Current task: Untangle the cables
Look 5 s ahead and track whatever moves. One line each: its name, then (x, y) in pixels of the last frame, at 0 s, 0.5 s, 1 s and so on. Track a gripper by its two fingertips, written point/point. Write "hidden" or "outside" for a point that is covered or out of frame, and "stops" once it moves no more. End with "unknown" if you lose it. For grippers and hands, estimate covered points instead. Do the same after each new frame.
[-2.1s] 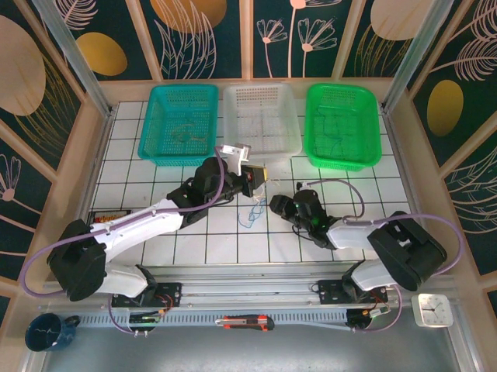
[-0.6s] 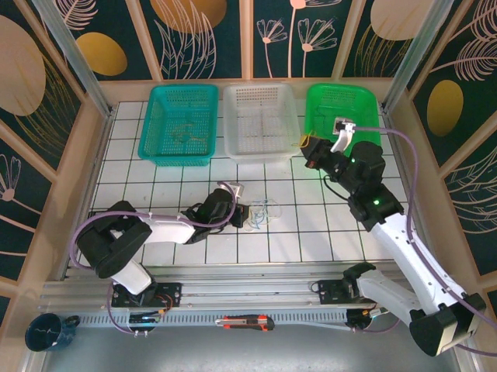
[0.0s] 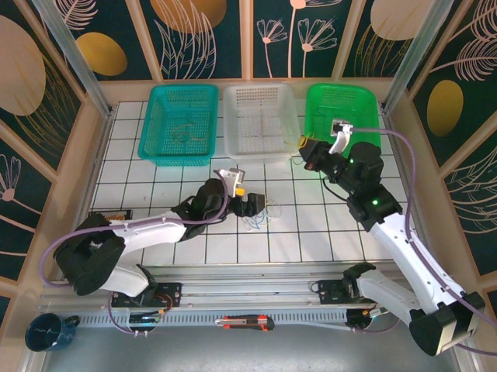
yellow cable: (299, 149) (294, 150) (289, 151) (282, 152) (277, 154) (274, 154) (267, 151) (242, 137) (218, 126) (193, 127) (183, 130)
robot's left gripper: (245, 192)/(264, 197) (255, 178)/(270, 183) (267, 172)/(273, 175) (272, 164)/(275, 166) (271, 162)/(274, 164) (272, 163)/(273, 163) (262, 161)/(262, 161) (250, 145)/(250, 145) (204, 117)/(205, 117) (174, 114)/(175, 114) (172, 118)/(187, 111)
robot's right gripper: (300, 140)/(300, 140) (297, 143)/(297, 143) (292, 142)/(292, 142) (278, 145)/(278, 145) (271, 149)/(271, 149) (270, 149)/(270, 149) (292, 142)/(292, 142) (274, 170)/(274, 170) (265, 177)/(275, 178) (275, 178)/(287, 180) (272, 189)/(286, 190)

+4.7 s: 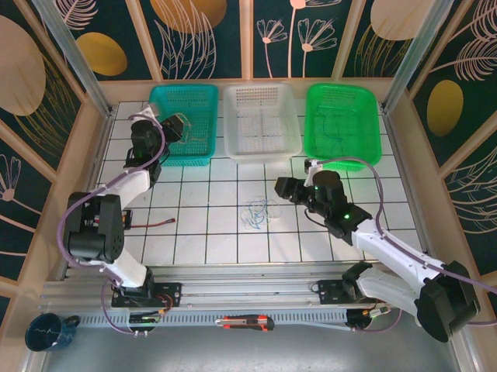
blue cable: (258, 215) (258, 215) (258, 215) (258, 215) hidden hidden hidden (256, 187) (257, 202) (257, 217) (258, 226)
white cable: (260, 214) (260, 214) (260, 214) (260, 214) hidden hidden hidden (250, 204) (252, 209) (254, 215) (255, 217)
robot's left gripper: (175, 119)/(177, 117) (175, 118)/(192, 109) (185, 143)/(199, 137) (190, 171)/(203, 163) (190, 170)/(202, 163) (190, 170)/(202, 163) (191, 170)/(203, 163) (200, 172)/(211, 169) (206, 173)/(217, 172) (207, 174)/(218, 172) (201, 173)/(214, 169)
robot's right gripper: (277, 181)/(290, 183) (265, 195)/(278, 195) (250, 179)/(263, 177) (240, 213)/(249, 209) (239, 217)/(248, 213) (243, 216)/(248, 214) (248, 213)/(248, 212) (258, 163)/(258, 163) (254, 185)/(254, 185) (250, 199)/(260, 196) (237, 221)/(246, 216)

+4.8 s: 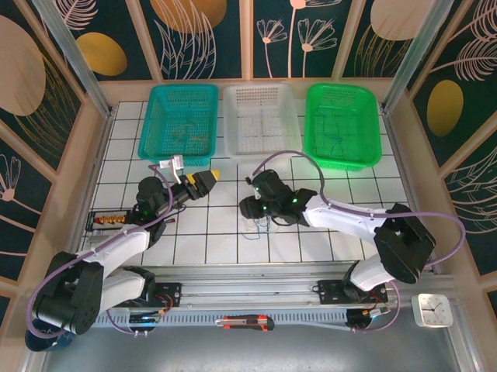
blue cable: (258, 226) hidden hidden hidden (253, 205) (256, 204) (261, 202) (263, 198) (265, 171) (273, 165) (274, 159)
robot's left gripper: (205, 173)/(217, 171) (197, 173)/(210, 167) (196, 173)/(209, 166) (196, 173)/(209, 166) (200, 174)/(212, 169) (222, 180)/(235, 185) (248, 175)/(263, 190) (261, 174)/(270, 184) (266, 186)/(269, 189) (264, 198)/(267, 201) (263, 204)/(264, 204)
robot's right gripper: (244, 206)/(253, 203) (237, 237)/(245, 232) (241, 237)/(249, 232) (246, 235)/(246, 234) (242, 202)/(242, 202) (258, 169)/(258, 169) (255, 170)/(255, 170) (253, 168)/(253, 168) (262, 129)/(262, 129) (267, 113)/(267, 113) (270, 105)/(270, 105)

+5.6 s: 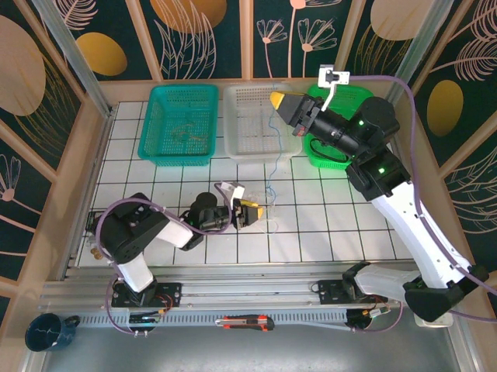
blue cable: (273, 153) (273, 155) (273, 151) (272, 146) (272, 140) (294, 123) (350, 103) (386, 97) (354, 112) (302, 129) (269, 142)
robot's left gripper: (258, 206)/(262, 210) (257, 199)/(267, 207) (261, 204)/(272, 213) (268, 196)/(280, 205) (275, 196)/(275, 196) (259, 213)/(259, 213) (257, 213)/(258, 213) (256, 215)/(257, 216) (257, 194)/(270, 205) (261, 166)/(276, 185) (274, 155)/(289, 174)
robot's right gripper: (273, 95)/(273, 95) (270, 100)/(270, 100) (271, 95)/(271, 95) (270, 94)/(270, 94) (268, 94)/(268, 94) (341, 24)/(341, 24) (392, 9)/(392, 9) outside (379, 44)/(379, 45) (308, 70)/(308, 70) (258, 102)/(258, 102)

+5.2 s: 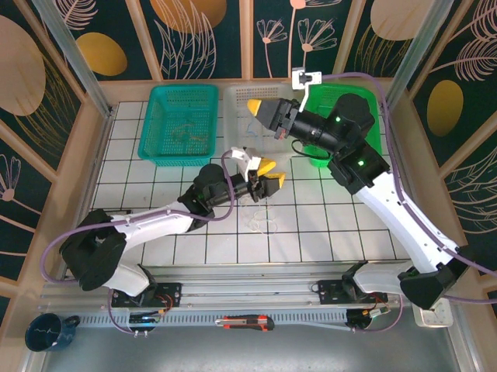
blue cable: (256, 147) (254, 141) (260, 135) (286, 124) (276, 134) (279, 135) (275, 142) (275, 143) (274, 141) (277, 136) (297, 126)
robot's left gripper: (276, 164)/(284, 174) (274, 172)/(279, 177) (274, 174)/(284, 186) (272, 180)/(282, 191) (271, 179)/(282, 192) (271, 178)/(282, 191) (272, 179)/(280, 189) (271, 184)/(278, 193) (272, 186)/(276, 191) (274, 186)/(274, 186) (264, 201)/(264, 202)
robot's right gripper: (250, 103)/(250, 103) (254, 93)/(254, 93) (259, 84)/(259, 84) (282, 71)/(282, 71) (282, 73)/(283, 73) (282, 73)/(282, 73) (272, 88)/(272, 88) (273, 88)/(273, 88) (275, 88)/(275, 88) (280, 86)/(280, 86) (353, 38)/(353, 38)

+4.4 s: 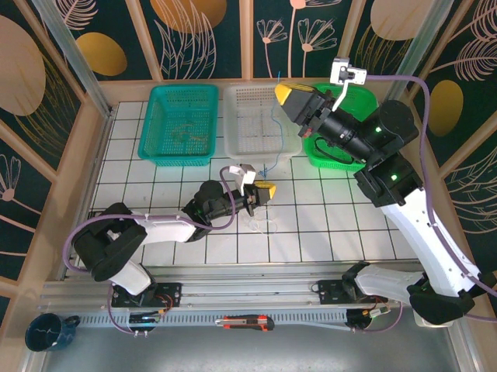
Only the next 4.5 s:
blue cable: (273, 138) (292, 126) (316, 126) (327, 122) (328, 114) (351, 102) (338, 122) (333, 130) stops
robot's left gripper: (274, 187)/(275, 187) (267, 197)/(267, 197) (260, 204)/(261, 204) (257, 202)/(257, 203) (260, 187)/(266, 192) (255, 183)/(271, 196) (255, 179)/(271, 193) (253, 177)/(269, 189) (245, 174)/(263, 185) (237, 178)/(256, 183)
robot's right gripper: (278, 87)/(278, 87) (338, 45)/(338, 45) (398, 31)/(398, 31) (416, 32)/(416, 32) (368, 25)/(368, 25) outside (354, 63)/(354, 63) (344, 82)/(344, 82) (346, 101)/(358, 112) (309, 109)/(322, 117)

